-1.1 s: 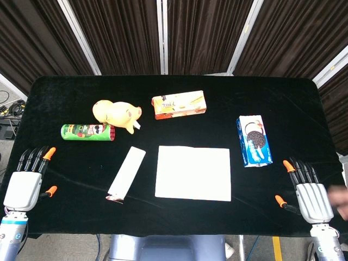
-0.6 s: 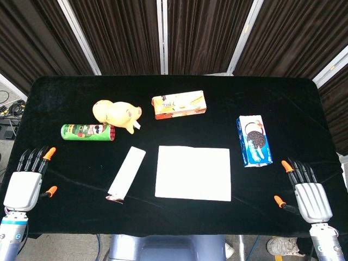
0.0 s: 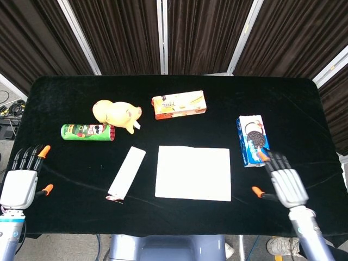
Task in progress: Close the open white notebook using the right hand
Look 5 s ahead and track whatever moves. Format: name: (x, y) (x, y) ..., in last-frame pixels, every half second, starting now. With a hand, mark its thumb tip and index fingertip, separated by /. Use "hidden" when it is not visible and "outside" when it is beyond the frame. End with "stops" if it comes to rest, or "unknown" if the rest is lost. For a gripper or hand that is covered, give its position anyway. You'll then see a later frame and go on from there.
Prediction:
white notebook: (193, 173) (193, 173) (193, 173) (193, 173) (193, 173) (193, 173) (193, 173) (197, 167) (201, 162) (210, 153) (221, 147)
left robot hand: (52, 185)/(49, 146) (47, 187)/(44, 147) (38, 191)/(32, 152) (33, 193)/(26, 154) (31, 193)/(23, 154) (30, 193)/(21, 154) (30, 193)/(21, 154) (30, 193)/(20, 154) (30, 193)/(20, 154) (31, 193)/(21, 154) (34, 193)/(24, 154)
right robot hand: (253, 188)/(258, 152) (209, 206)/(203, 171) (191, 207)/(185, 174) (178, 205)/(173, 172) (171, 202)/(168, 170) (166, 200)/(164, 169) (167, 198)/(165, 168) (171, 190)/(170, 162) (176, 183)/(174, 159) (187, 171)/(187, 150) (204, 162)/(212, 140)

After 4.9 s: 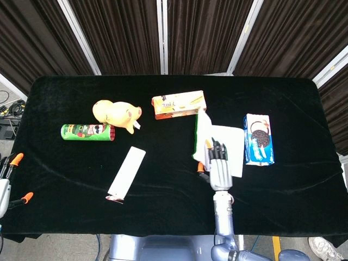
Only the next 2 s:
white notebook: (219, 147) (228, 147) (231, 151) (233, 154) (233, 156)
left robot hand: (33, 193)/(22, 154) (39, 192)/(30, 153) (48, 192)/(44, 153) stops
right robot hand: (200, 162)/(207, 140) (222, 160)/(235, 136) (238, 167)/(257, 139) (243, 170)/(260, 142) (241, 176)/(257, 145)

